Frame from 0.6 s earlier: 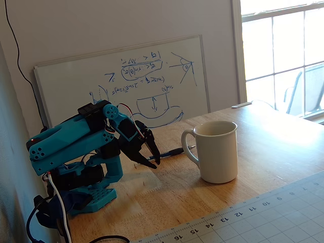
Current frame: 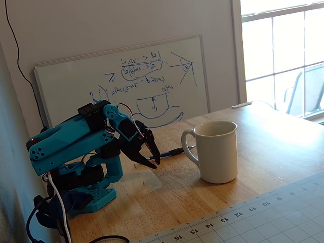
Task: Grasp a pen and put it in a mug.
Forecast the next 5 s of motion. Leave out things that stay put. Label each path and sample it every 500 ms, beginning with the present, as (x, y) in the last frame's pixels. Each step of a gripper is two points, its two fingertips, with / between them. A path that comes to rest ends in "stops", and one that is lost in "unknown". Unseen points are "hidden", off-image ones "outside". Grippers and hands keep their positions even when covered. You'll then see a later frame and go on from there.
dark blue and silver pen: (167, 154) (167, 154) (167, 154) (167, 154) (167, 154) (167, 154) (165, 149) (163, 142) (171, 86) (197, 66) (209, 85)
black robot gripper: (156, 168)/(158, 164) (158, 153)/(164, 152) (160, 137)/(170, 141) (163, 127)/(175, 134) (168, 141)/(179, 149) (171, 149)/(179, 157) (170, 146)/(175, 152) (168, 140)/(170, 142) (173, 79)/(176, 79) (197, 58)/(200, 58) (210, 76)/(213, 77)

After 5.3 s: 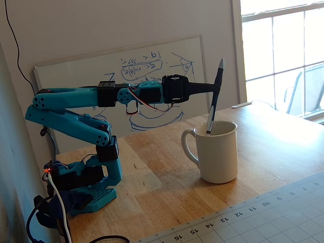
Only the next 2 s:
dark blue and silver pen: (216, 96) (219, 128) (220, 142) stops
black robot gripper: (218, 87)/(220, 88) (213, 76)/(216, 75) (200, 94)/(203, 92) (181, 132)/(183, 129) (167, 162)/(168, 158)

